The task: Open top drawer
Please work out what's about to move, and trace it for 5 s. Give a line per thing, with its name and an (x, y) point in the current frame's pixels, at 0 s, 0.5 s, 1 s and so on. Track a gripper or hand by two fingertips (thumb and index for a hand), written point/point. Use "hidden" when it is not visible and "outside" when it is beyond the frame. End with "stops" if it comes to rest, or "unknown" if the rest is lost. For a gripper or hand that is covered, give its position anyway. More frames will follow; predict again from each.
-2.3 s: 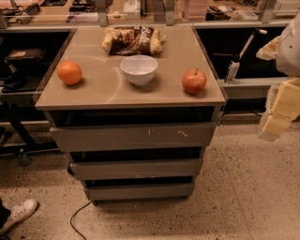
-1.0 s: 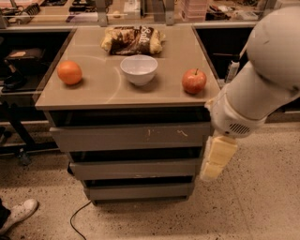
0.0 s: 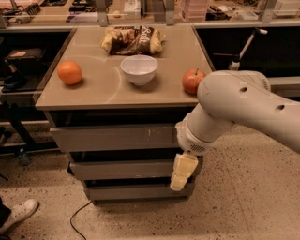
gray top drawer: (134, 129) (134, 129) (134, 129) (134, 129) (134, 129) (134, 129) (134, 132) (133, 137) (133, 141) stops
robot gripper with yellow fingers: (175, 189)/(176, 126) (170, 184)/(169, 124) (165, 180)/(164, 123) (160, 174)/(159, 121) (156, 169)/(154, 119) (155, 172)/(153, 122) (156, 177)/(153, 127) (173, 195)/(166, 135) (196, 211)/(183, 145) (190, 203)/(179, 139) (183, 194)/(175, 134)
human hand: outside outside (1, 128)/(5, 135) (2, 123)/(7, 131) (3, 117)/(9, 127) outside outside outside outside outside outside

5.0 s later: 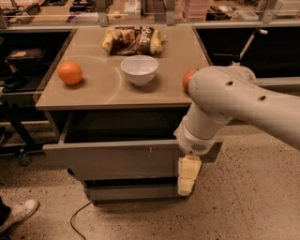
gray top drawer: (133, 141) (133, 141) (133, 141) (133, 141) (133, 141) (133, 142) (133, 145) (133, 148) stops
robot gripper with yellow fingers: (183, 194)/(175, 134) (172, 191)/(164, 134) (164, 189)/(156, 134) (159, 186)/(151, 133) (155, 187)/(146, 135) (155, 194)/(146, 139) (161, 201)/(150, 144) (171, 209)/(156, 149) (178, 212)/(162, 151) (185, 214)/(167, 151) (191, 217)/(172, 151)

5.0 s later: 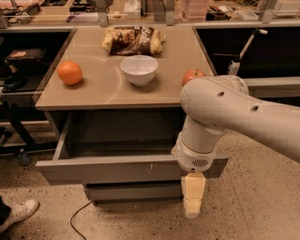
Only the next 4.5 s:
gray top drawer: (133, 150) (133, 150) (133, 150) (133, 151) (133, 152) (132, 156) (132, 159) (132, 162) (132, 165) (132, 167)
robot gripper with yellow fingers: (191, 217)/(172, 151) (187, 210)/(170, 148) (182, 203)/(167, 145) (179, 202)/(165, 146) (179, 210)/(166, 152) (181, 220)/(168, 160) (183, 224)/(170, 164) (187, 233)/(173, 170) (192, 238)/(177, 175) (197, 238)/(181, 179)

